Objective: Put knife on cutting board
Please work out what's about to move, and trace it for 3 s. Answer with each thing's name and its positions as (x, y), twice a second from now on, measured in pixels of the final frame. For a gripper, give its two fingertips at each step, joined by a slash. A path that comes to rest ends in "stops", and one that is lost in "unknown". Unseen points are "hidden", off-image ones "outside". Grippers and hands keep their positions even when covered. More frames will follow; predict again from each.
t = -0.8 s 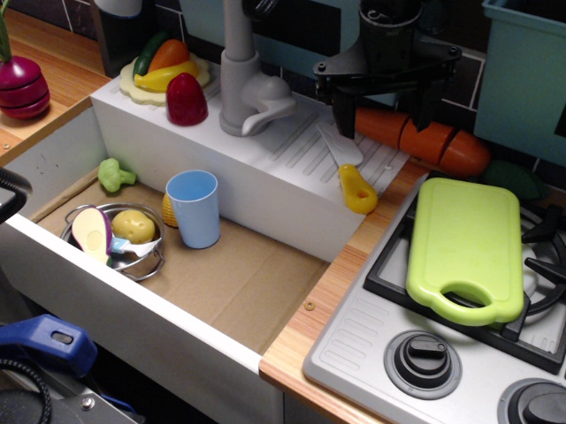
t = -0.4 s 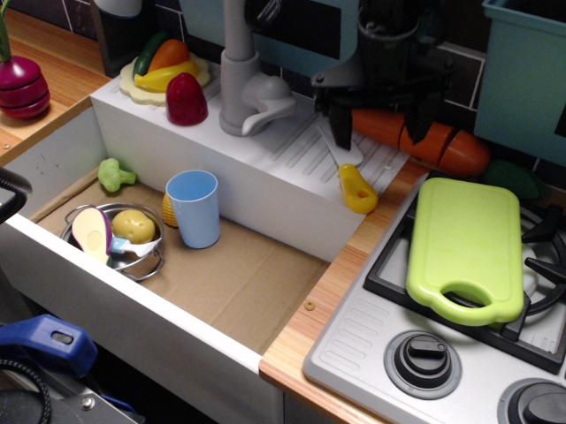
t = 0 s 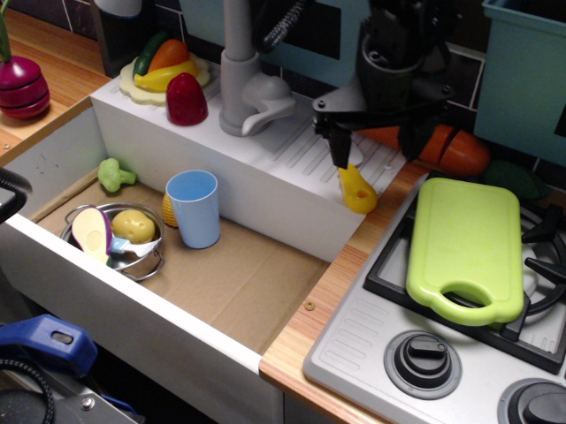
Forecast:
toy knife with yellow handle: (349, 170) (347, 169) (344, 169) (341, 169) (369, 167) (405, 166) (440, 164)
black robot gripper: (341, 167)/(410, 160) (338, 173)/(394, 166) (334, 179)/(377, 173) (330, 184)/(361, 179) (359, 184)/(388, 178) (396, 183)/(425, 176) (432, 181)/(463, 173)

